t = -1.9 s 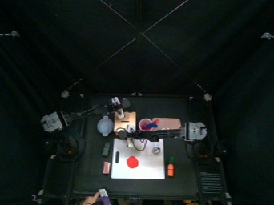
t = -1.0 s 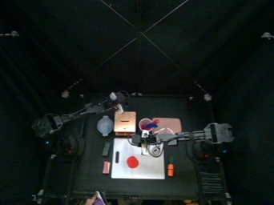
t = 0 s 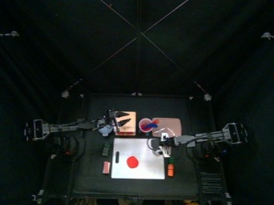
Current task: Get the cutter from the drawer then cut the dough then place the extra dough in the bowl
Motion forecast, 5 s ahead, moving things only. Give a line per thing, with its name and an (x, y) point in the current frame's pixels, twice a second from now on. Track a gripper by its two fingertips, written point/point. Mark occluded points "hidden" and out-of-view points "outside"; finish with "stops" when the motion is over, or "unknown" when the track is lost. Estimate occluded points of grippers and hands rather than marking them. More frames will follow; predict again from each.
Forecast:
round metal cutter: (156, 151) (156, 151) (151, 152) (138, 155) (133, 160) stops
left gripper: (130, 114)/(131, 119) (122, 115)/(123, 119) (118, 116)/(120, 121) (118, 119)/(119, 123) (116, 121)/(118, 126) (115, 121)/(116, 126) (115, 121)/(117, 126) (116, 124)/(117, 129) (119, 136)/(119, 142) (126, 147)/(125, 152) (128, 156)/(127, 162)
right gripper: (156, 146)/(158, 155) (156, 147)/(157, 154) (150, 150)/(152, 155) (138, 153)/(139, 158) (132, 158)/(134, 163) (132, 159)/(133, 164) (131, 159)/(133, 165) (130, 157)/(132, 165) (131, 155)/(134, 160) (134, 155)/(137, 160) (135, 156)/(137, 161)

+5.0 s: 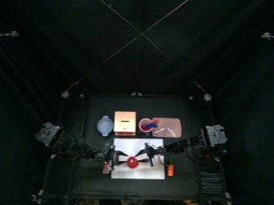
left gripper: (128, 156)/(127, 162) (129, 157)/(128, 163) (130, 158)/(129, 164) (130, 158)/(129, 164) (130, 158)/(129, 164) (130, 160)/(130, 163) stops

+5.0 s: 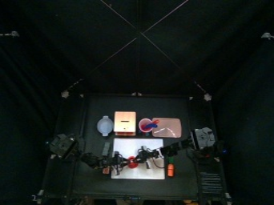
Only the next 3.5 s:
left gripper: (130, 161)/(130, 163) (130, 161)/(130, 163) (129, 158)/(129, 166) (129, 156)/(128, 164) (129, 155)/(128, 162) (128, 156)/(127, 159) (128, 157)/(127, 159) (129, 158)/(128, 161)

